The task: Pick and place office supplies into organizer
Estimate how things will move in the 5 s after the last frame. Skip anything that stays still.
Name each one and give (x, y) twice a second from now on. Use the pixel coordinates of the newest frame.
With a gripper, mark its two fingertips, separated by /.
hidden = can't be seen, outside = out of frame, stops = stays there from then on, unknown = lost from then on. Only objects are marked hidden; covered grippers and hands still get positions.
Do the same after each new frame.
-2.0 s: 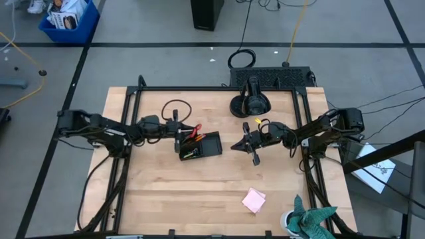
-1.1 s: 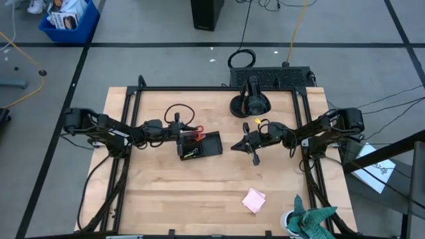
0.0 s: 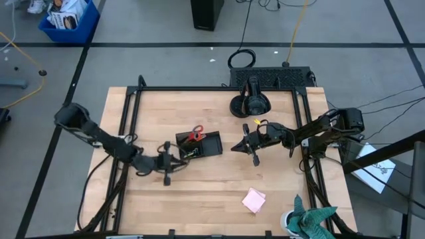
pink sticky note: (254, 201) (254, 201) (254, 201) (254, 201) (254, 201) (249, 201) (242, 200) (234, 197) (226, 189) stops
pink sticky note: (254, 200) (254, 200) (254, 200) (254, 200) (254, 200) (250, 199) (242, 199) (235, 196) (228, 188) stops
pink sticky note: (255, 199) (255, 199) (255, 199) (255, 199) (255, 199) (251, 199) (243, 198) (235, 196) (228, 187) stops
robot's left gripper: (187, 163)/(187, 163) (187, 163)/(187, 163) (184, 155)/(184, 155) (192, 170)/(192, 171) (201, 186)/(201, 186) (205, 187)/(205, 187) (205, 186)/(205, 186) (205, 188)/(205, 189) (206, 187)/(206, 187) (208, 184)/(208, 185) (210, 178)/(211, 182)
robot's right gripper: (231, 149)/(231, 149) (231, 149)/(231, 149) (231, 149)/(231, 149) (234, 162)/(234, 162) (241, 177)/(241, 177) (261, 196)/(261, 196) (257, 200)/(257, 200) (237, 190)/(237, 190) (223, 187)/(223, 187) (239, 191)/(235, 187) (242, 188)/(236, 181)

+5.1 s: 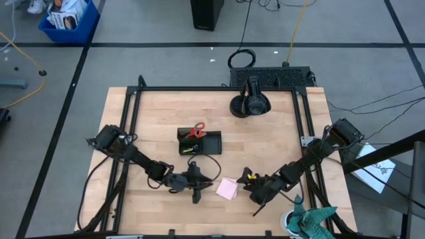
robot's left gripper: (212, 181)/(213, 184) (224, 186)/(224, 190) (222, 184)/(223, 187) (221, 183)/(222, 186) (220, 182)/(221, 185) (221, 181)/(222, 185) (221, 183)/(222, 187) (222, 183)/(223, 187) (225, 179)/(226, 183) (220, 192)/(220, 196) (217, 197)/(216, 200)
robot's right gripper: (243, 189)/(237, 183) (240, 188)/(235, 183) (241, 186)/(236, 181) (238, 182)/(234, 175) (243, 190)/(239, 181) (239, 190)/(238, 180) stops

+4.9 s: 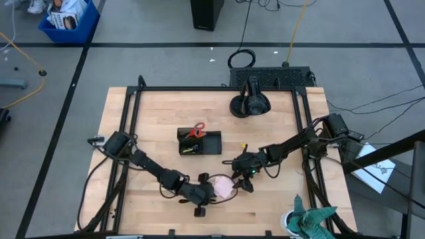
pink sticky note: (224, 187) (224, 185) (225, 184) (224, 182) (223, 180) (223, 179) (225, 180) (226, 180) (228, 179) stops
robot's left gripper: (216, 197)/(216, 201) (221, 188)/(221, 191) (221, 188)/(221, 192) (219, 194)/(219, 198) (219, 193)/(219, 197) (218, 186)/(218, 189) (220, 184)/(221, 187) (224, 187)/(224, 191) (228, 181)/(228, 185) (231, 182)/(232, 185) (231, 181)/(232, 185)
robot's right gripper: (237, 187)/(236, 179) (237, 188)/(236, 179) (235, 186)/(233, 178) (232, 184)/(230, 175) (230, 182)/(228, 172) (230, 183)/(227, 173) (232, 188)/(229, 178) (232, 189)/(228, 178) (238, 192)/(236, 181) (236, 192)/(236, 181) (234, 188)/(235, 180)

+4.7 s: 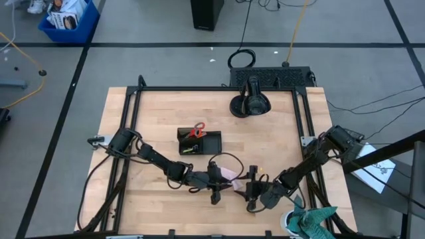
pink sticky note: (230, 177) (230, 177) (229, 177) (224, 164) (217, 150) (212, 143) (210, 142) (209, 144) stops
robot's left gripper: (231, 182)/(232, 185) (231, 180)/(232, 184) (227, 199)/(227, 203) (215, 220)/(214, 224) (214, 221)/(213, 225) (212, 223)/(210, 227) stops
robot's right gripper: (234, 191)/(235, 179) (235, 184)/(235, 181) (234, 182)/(234, 182) (227, 168)/(227, 168) (219, 156)/(219, 156) (215, 146)/(215, 146) (210, 145)/(210, 145) (211, 147)/(211, 147) (211, 152)/(211, 147) (210, 158)/(209, 152) (210, 160)/(210, 154)

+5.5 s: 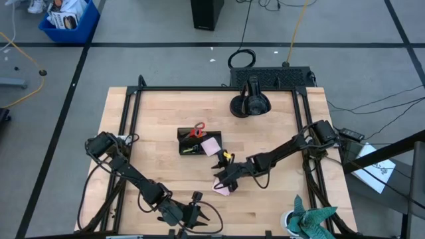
pink sticky note: (223, 185) (223, 185) (223, 185) (223, 185) (223, 185) (223, 185) (223, 185) (224, 185) (226, 187) (228, 186) (231, 180)
robot's left gripper: (210, 220)/(208, 225) (210, 217)/(209, 222) (219, 194)/(220, 198) (213, 183)/(215, 186) (214, 183)/(216, 186) (216, 183)/(217, 187) (215, 183)/(217, 187) (216, 182)/(217, 186) (219, 187)/(220, 190) (221, 189)/(222, 192) (221, 190)/(222, 193)
robot's right gripper: (213, 174)/(211, 168) (224, 197)/(219, 190) (236, 190)/(232, 184) (237, 188)/(234, 182) (235, 189)/(232, 184) (235, 186)/(232, 182) (234, 191)/(231, 187) (237, 199)/(234, 193) (235, 190)/(232, 185) (235, 191)/(232, 185) (232, 188)/(232, 188)

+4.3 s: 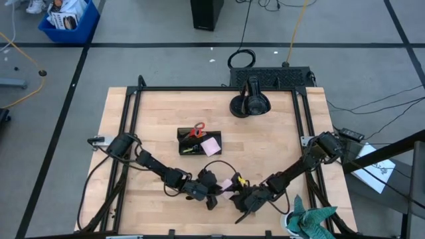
pink sticky note: (227, 188) (228, 182) (228, 176) (227, 168) (220, 151) (214, 141) stops
pink sticky note: (227, 189) (230, 183) (232, 177) (235, 172) stops
robot's left gripper: (221, 189)/(222, 192) (221, 189)/(222, 192) (213, 196)/(213, 200) (206, 193)/(207, 197) (206, 195)/(206, 199) stops
robot's right gripper: (235, 191)/(232, 185) (233, 190)/(232, 187) (232, 180)/(232, 180) (229, 177)/(229, 177) (220, 156)/(220, 156) (214, 145)/(214, 145) (212, 139)/(212, 139) (211, 143)/(211, 143) (212, 146)/(211, 141) (213, 152)/(212, 147) (211, 143)/(211, 142)

